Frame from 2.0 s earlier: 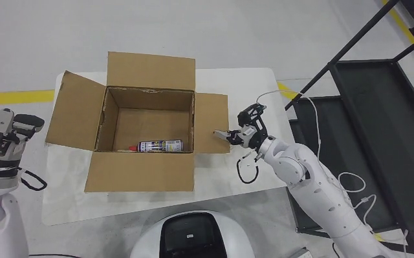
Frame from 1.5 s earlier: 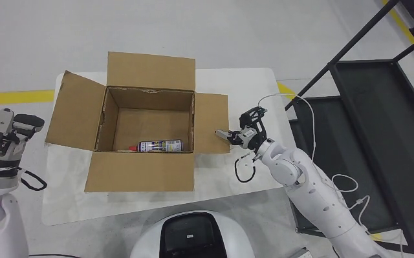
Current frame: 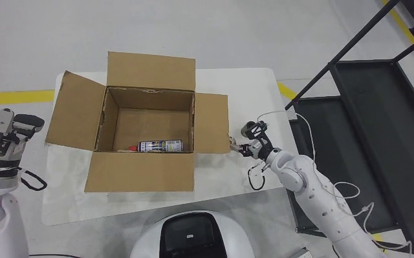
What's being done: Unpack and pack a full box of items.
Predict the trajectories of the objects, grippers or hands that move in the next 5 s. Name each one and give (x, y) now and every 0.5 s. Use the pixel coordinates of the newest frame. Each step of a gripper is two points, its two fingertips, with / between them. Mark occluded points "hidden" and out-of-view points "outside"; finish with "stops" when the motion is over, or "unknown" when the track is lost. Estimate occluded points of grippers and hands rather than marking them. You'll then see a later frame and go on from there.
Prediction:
dark metal cylinder: (249, 129) (249, 129) (249, 129) (249, 129) (251, 124) (254, 118) (249, 116) (239, 116) (218, 109) (181, 99) (152, 103)
robot's right gripper: (227, 147)/(251, 129) (240, 143)/(264, 131) (236, 133)/(260, 127) (233, 129)/(257, 125) (238, 124)/(249, 121) (248, 110)/(260, 107) (223, 115)/(236, 107) (219, 116)/(232, 108) (206, 109)/(219, 100) (167, 99)/(178, 87) (143, 114)/(151, 100)

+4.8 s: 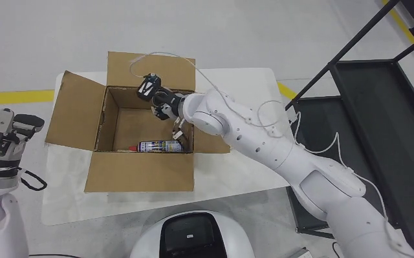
dark metal cylinder: (160, 101) (141, 106) (123, 113) (126, 115) (128, 116) (148, 115) (157, 117) (162, 120) stops
robot's right gripper: (151, 111)/(160, 98) (136, 117)/(144, 104) (115, 125)/(123, 112) (119, 126)/(128, 114) (119, 127)/(128, 115) (139, 125)/(147, 114) (150, 120)/(159, 111) (150, 126)/(165, 111) (147, 127)/(167, 104) (155, 133)/(178, 101) (192, 146)/(222, 115)

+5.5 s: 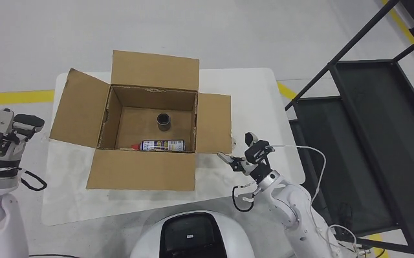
round metal flange: (230, 143) (230, 143) (230, 143) (230, 143) hidden hidden hidden hidden (237, 149) (243, 148) (237, 146)
robot's right gripper: (215, 156)/(245, 133) (227, 162)/(256, 143) (224, 159)/(250, 144) (214, 153)/(240, 140) (215, 151)/(237, 142) (215, 147)/(234, 139) (217, 146)/(233, 140) (216, 145)/(231, 140) (226, 146)/(235, 143) (232, 147)/(243, 143) (231, 150)/(244, 144)

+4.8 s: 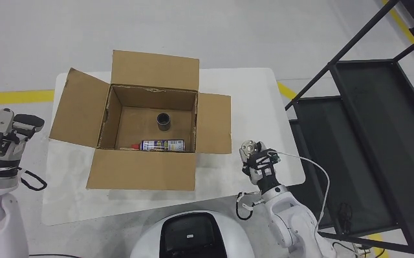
round metal flange: (249, 148) (219, 144) (173, 123) (160, 110) (148, 108) (137, 109) (135, 115) (138, 120) (140, 121) (143, 124) (147, 127)
robot's right gripper: (238, 149)/(250, 145) (206, 149)/(219, 139) (164, 132)/(174, 120) (150, 120)/(159, 107) (142, 115)/(149, 104) (131, 116)/(137, 104) (129, 122)/(134, 111) (132, 127)/(137, 116) (135, 127)/(140, 117) (135, 127)/(140, 117) (131, 129)/(147, 103)

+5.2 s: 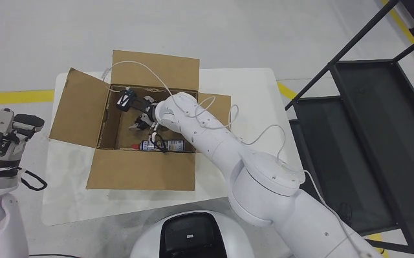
robot's right gripper: (129, 131)/(148, 101) (123, 129)/(139, 97) (120, 123)/(135, 88) (124, 112)/(141, 77) (147, 122)/(168, 84) (175, 123)/(205, 94) (207, 129)/(240, 109) (230, 141)/(263, 128) (238, 146)/(257, 134) (241, 147)/(255, 136) (238, 147)/(251, 137)

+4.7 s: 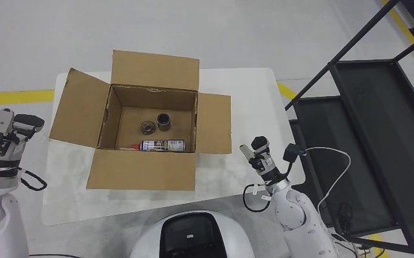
robot's left gripper: (34, 112)/(5, 112) (34, 112)/(5, 112) (34, 112)/(5, 112) (34, 112)/(5, 112) (34, 112)/(5, 112) (34, 112)/(5, 112) (34, 112)/(5, 112) (38, 112)/(7, 112) (57, 122)/(23, 110) (72, 114)/(38, 104) (107, 117)/(92, 108)
robot's right gripper: (241, 147)/(255, 136) (242, 144)/(247, 136) (242, 137)/(236, 140) (227, 136)/(223, 138) (223, 139)/(219, 137) (191, 139)/(189, 135) (175, 129)/(177, 129) (173, 123)/(178, 124) (176, 123)/(180, 123) (178, 122)/(183, 123) (200, 124)/(202, 126)

